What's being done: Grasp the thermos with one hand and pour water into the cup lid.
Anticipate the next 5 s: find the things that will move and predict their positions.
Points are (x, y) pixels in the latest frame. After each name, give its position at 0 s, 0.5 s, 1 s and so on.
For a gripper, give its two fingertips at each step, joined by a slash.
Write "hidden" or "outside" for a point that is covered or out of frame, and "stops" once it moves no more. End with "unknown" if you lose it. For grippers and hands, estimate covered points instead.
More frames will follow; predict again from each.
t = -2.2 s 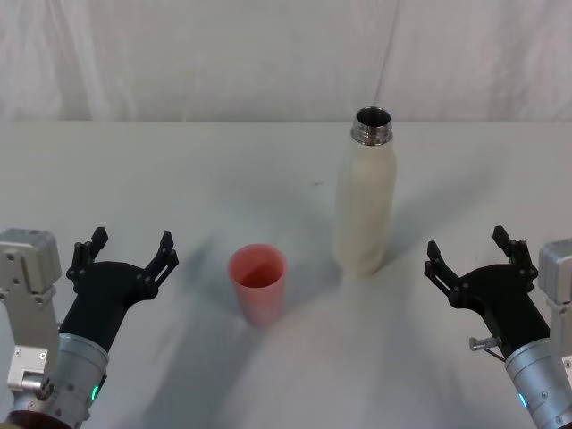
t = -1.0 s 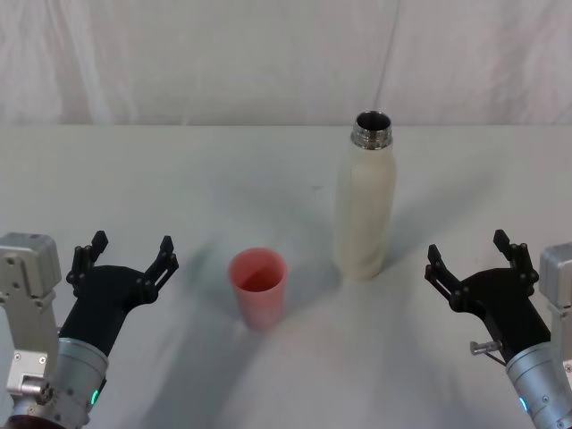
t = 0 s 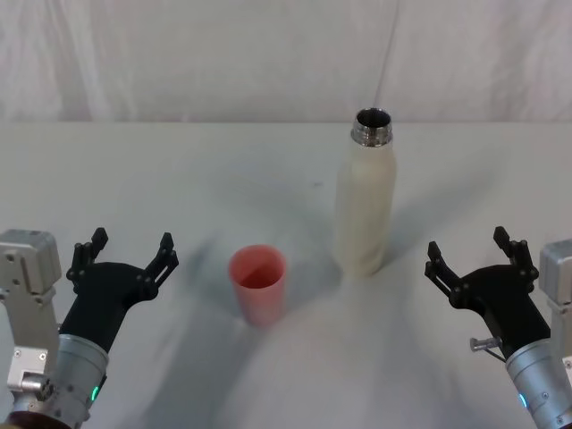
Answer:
cream thermos bottle: (365, 200) (365, 200) (365, 200) (365, 200) (365, 200) (365, 200) (365, 200) (364, 199) (361, 197) (363, 189) (369, 178)
robot's right gripper: (431, 241)/(493, 228) (431, 241)/(493, 228) (414, 237)/(475, 223) (380, 227)/(440, 211) (356, 219)/(414, 202) (344, 210)/(400, 194) (340, 203)/(395, 187) (333, 202)/(387, 187) (326, 203)/(377, 187) (327, 198)/(378, 182) (336, 183)/(389, 166)

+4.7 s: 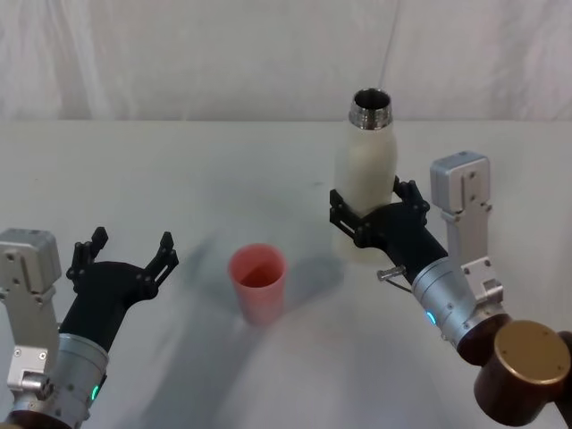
cream thermos bottle: (366, 183) (372, 175) (371, 177) (371, 178) (361, 176) (354, 182) (350, 198) (355, 207) (359, 210) stops
robot's right gripper: (330, 191)/(382, 175) (336, 183)/(389, 166) (336, 183)/(389, 166) (336, 183)/(390, 166) (332, 190)/(385, 161) (326, 204)/(374, 163) (327, 223)/(366, 178) (332, 230)/(366, 186) (337, 232)/(365, 188) (340, 231)/(363, 186) (340, 230)/(358, 184)

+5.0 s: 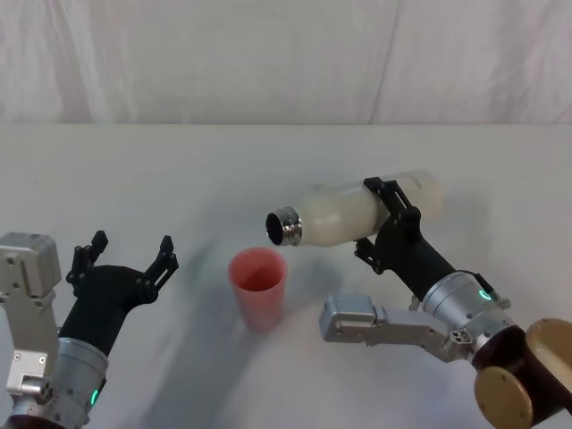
cream thermos bottle: (359, 210) (360, 206) (360, 203) (361, 199) (361, 195) (361, 191) (360, 192) (357, 192) stops
robot's right gripper: (340, 230)/(358, 184) (341, 227)/(357, 181) (342, 227)/(354, 181) (344, 223)/(354, 177) (344, 219)/(353, 173) (345, 216)/(353, 170) (344, 214)/(352, 168) (342, 213)/(349, 167) (340, 215)/(346, 169) (340, 219)/(349, 173) (338, 218)/(354, 170)

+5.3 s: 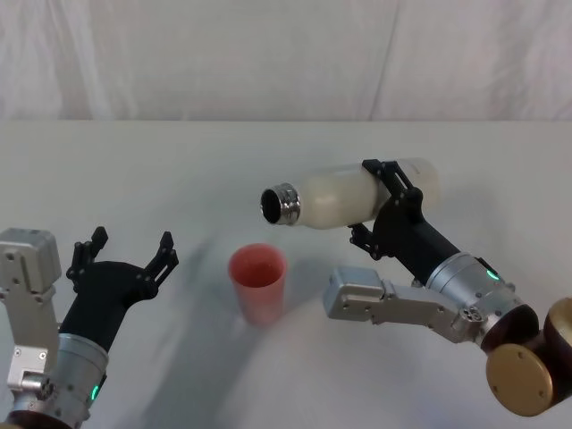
cream thermos bottle: (353, 194) (353, 199) (355, 206) (372, 211) (389, 207) (391, 201) (383, 201) (374, 200) (365, 198) (361, 199) (360, 202)
robot's right gripper: (336, 219)/(357, 169) (333, 223)/(358, 173) (337, 227)/(369, 178) (346, 235)/(385, 189) (362, 230)/(410, 191) (363, 225)/(414, 192) (363, 223)/(413, 199) (346, 212)/(395, 193) (332, 205)/(380, 189) (328, 203)/(376, 186) (327, 207)/(375, 190)

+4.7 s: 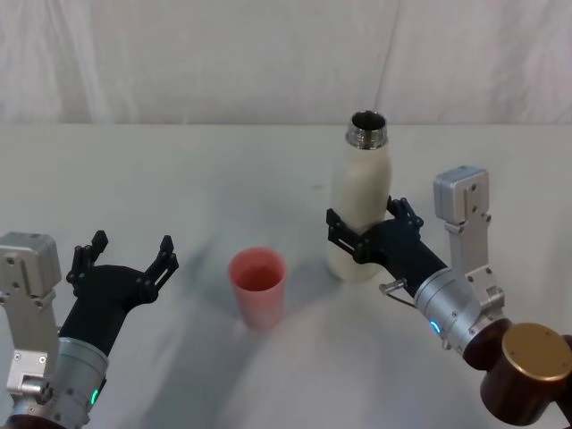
robot's right gripper: (328, 205)/(376, 188) (327, 207)/(375, 191) (325, 214)/(375, 196) (338, 217)/(389, 198) (365, 225)/(419, 205) (391, 239)/(448, 220) (411, 244)/(469, 228) (414, 248)/(472, 234) stops

